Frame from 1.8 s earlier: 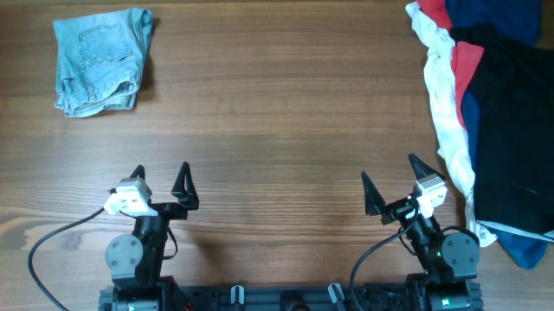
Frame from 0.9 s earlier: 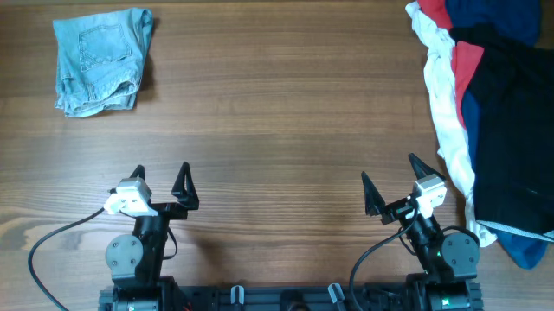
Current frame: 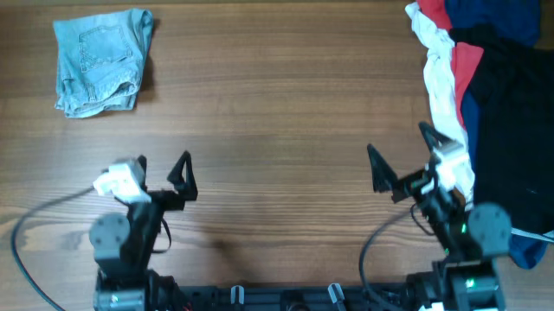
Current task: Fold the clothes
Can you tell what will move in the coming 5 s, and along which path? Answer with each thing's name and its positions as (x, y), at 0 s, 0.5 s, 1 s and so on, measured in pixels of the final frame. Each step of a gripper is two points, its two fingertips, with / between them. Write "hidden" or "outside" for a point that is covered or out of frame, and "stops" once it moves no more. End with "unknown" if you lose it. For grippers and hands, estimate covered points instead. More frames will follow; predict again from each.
black shorts: (516, 134) (516, 134) (516, 134) (516, 134) (518, 134) (414, 116) (317, 102) (318, 99) (313, 98) stops
robot's left gripper: (145, 157)/(186, 154) (167, 121)/(204, 113) (174, 126)/(209, 116) (174, 124)/(208, 115) (174, 124)/(208, 115) (174, 124)/(208, 114) (173, 126)/(208, 117) (258, 109)/(296, 118) (325, 137)/(358, 155) (339, 152)/(364, 172) (337, 146)/(337, 146)
robot's right gripper: (372, 144)/(420, 123) (354, 78)/(394, 69) (548, 147)/outside (474, 118)/(502, 132) (497, 130)/(500, 132) (379, 74)/(379, 74) (259, 91)/(270, 87) (410, 41)/(449, 58) (412, 47)/(450, 65) (406, 55)/(442, 73) (405, 57)/(437, 73)

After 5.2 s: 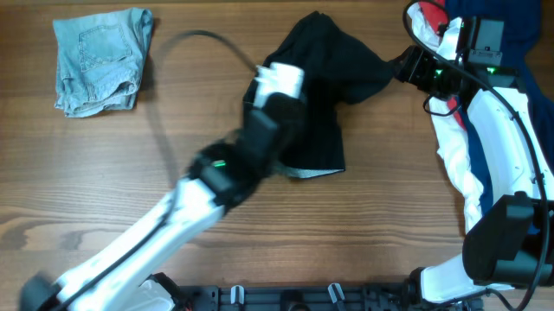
black shorts: (313, 97) (308, 100) (284, 92) (266, 92) (277, 126) (292, 164) (288, 155) (295, 116) (294, 105) stops
robot's left gripper: (285, 93)/(285, 93) (239, 86)/(239, 86) (231, 83)/(231, 83) (104, 73)/(104, 73) (106, 70)/(106, 70) (93, 132)/(94, 132) (182, 53)/(182, 53) (224, 12)/(224, 11) (179, 43)/(216, 30) (192, 109)/(230, 103) (141, 93)/(178, 79)
robot's right gripper: (392, 65)/(418, 78) (309, 164)/(335, 165) (313, 176)/(313, 176) (429, 23)/(431, 23) (452, 46)/(452, 46) (506, 137)/(506, 137) (415, 45)/(416, 45) (372, 2)/(372, 2) (329, 16)/(364, 17) (293, 89)/(329, 88) (280, 112)/(315, 108)

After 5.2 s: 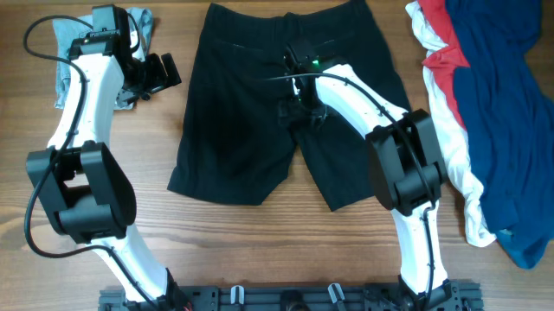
black shorts: (293, 104) (312, 106) (316, 107) (314, 123) (309, 146) (305, 148) (287, 148) (270, 148) (269, 148) (271, 137) (275, 124)
robot's left gripper: (142, 93)/(179, 79) (156, 84)/(195, 75) (103, 94)/(138, 74) (101, 93)/(136, 72) (116, 89)/(151, 71) (190, 84)/(223, 83) (196, 96)/(196, 96) (121, 152)/(153, 135) (119, 95)/(163, 79) stops
robot's right gripper: (284, 121)/(320, 113) (316, 106)/(351, 104) (257, 73)/(257, 73) (240, 132)/(240, 132) (226, 137)/(244, 115) (281, 78)/(308, 66) (279, 76)/(306, 64) (307, 79)/(340, 74) (319, 121)/(355, 123) (317, 80)/(351, 84) (309, 42)/(344, 45)

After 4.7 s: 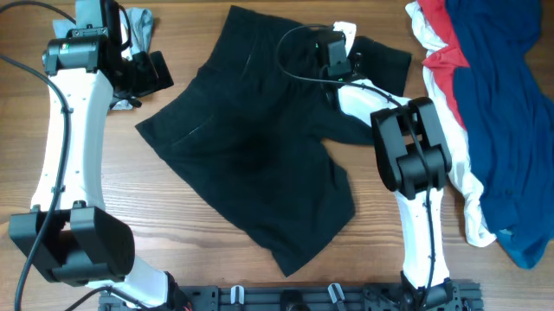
black shorts: (273, 126) (277, 123) (277, 123) (284, 124) (298, 127) (306, 129) (306, 129) (300, 132) (276, 144) (264, 150) (280, 141)
robot's left gripper: (122, 94)/(166, 79) (122, 95)/(166, 79) (124, 110)/(169, 95) (126, 111)/(170, 95) (126, 116)/(170, 101) (150, 131)/(190, 122) (174, 165)/(195, 157) (169, 172)/(170, 172) (138, 199)/(160, 165) (108, 115)/(145, 96) (106, 107)/(144, 89)
robot's right gripper: (313, 52)/(346, 58) (313, 56)/(351, 58) (347, 136)/(391, 146) (342, 169)/(355, 173) (363, 134)/(374, 138) (333, 150)/(362, 156) (333, 144)/(363, 149) (333, 143)/(363, 149) (334, 128)/(364, 135) (338, 139)/(366, 144) (359, 92)/(383, 99)

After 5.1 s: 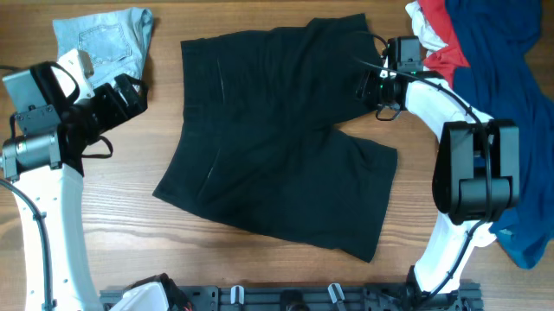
black shorts: (283, 139) (288, 144) (290, 144) (290, 144) (290, 144) (290, 144) (290, 144) (292, 143) (292, 143) (288, 115) (278, 124)
robot's left gripper: (107, 105)/(145, 86) (97, 109)/(135, 87) (104, 148)/(142, 122) (146, 198)/(162, 173) (177, 199)/(184, 186) (172, 215)/(189, 190) (164, 186)/(168, 180) (168, 175)/(168, 175) (168, 173)/(168, 173) (153, 159)/(153, 159) (125, 170)/(125, 170)
robot's right gripper: (359, 93)/(383, 100) (365, 120)/(400, 133) (358, 160)/(407, 174) (331, 248)/(362, 264) (325, 249)/(358, 269) (319, 244)/(356, 267) (319, 243)/(355, 264) (336, 262)/(361, 285) (344, 264)/(345, 265) (387, 180)/(387, 180) (395, 168)/(396, 168)

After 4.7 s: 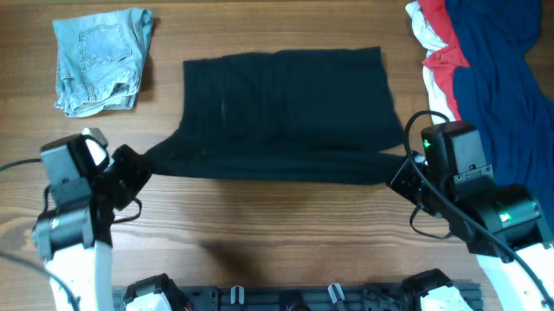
black shorts: (285, 121) (275, 126) (265, 131) (257, 131) (255, 124) (254, 124) (249, 126) (236, 126) (243, 124) (269, 124) (278, 125)
robot's left gripper: (147, 160)/(147, 160) (121, 162)/(121, 162) (134, 109)/(134, 109) (115, 118)/(143, 90) (127, 152)/(160, 131) (135, 142)/(158, 131) (138, 129)/(138, 129) (124, 106)/(124, 106) (153, 80)/(153, 80) (244, 66)/(244, 66) (290, 69)/(290, 69)
robot's right gripper: (400, 172)/(400, 172) (376, 136)/(377, 136) (347, 104)/(348, 104) (325, 82)/(362, 91) (316, 103)/(353, 95) (315, 108)/(349, 104) (325, 116)/(326, 116) (324, 124)/(325, 124) (323, 123)/(323, 124) (323, 128)/(323, 128) (323, 128)/(323, 128)

